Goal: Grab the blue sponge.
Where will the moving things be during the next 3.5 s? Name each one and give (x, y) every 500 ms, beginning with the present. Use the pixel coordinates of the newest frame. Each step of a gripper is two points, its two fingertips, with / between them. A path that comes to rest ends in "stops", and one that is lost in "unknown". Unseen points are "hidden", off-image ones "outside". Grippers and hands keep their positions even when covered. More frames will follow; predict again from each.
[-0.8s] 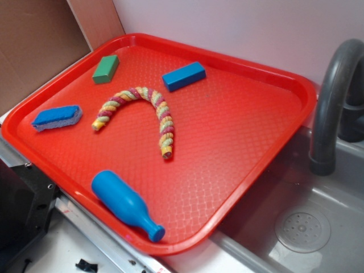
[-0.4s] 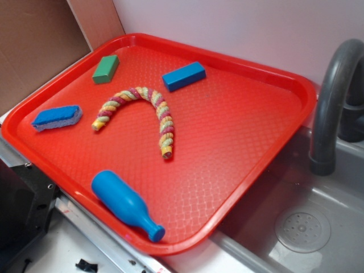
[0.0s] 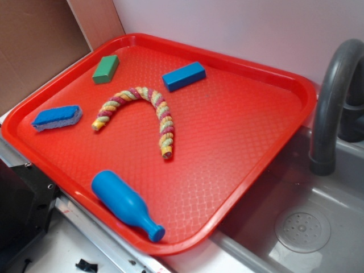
blue sponge: (57, 118) (57, 118) (57, 118) (57, 118) (57, 119) (58, 118) (53, 72) (59, 27)
robot's right gripper: outside (20, 17)/(21, 39) (46, 49)/(45, 74) (64, 89)/(60, 115) (65, 107)/(63, 133) (67, 109)/(66, 128) (57, 64)/(68, 80) (59, 13)/(82, 20)

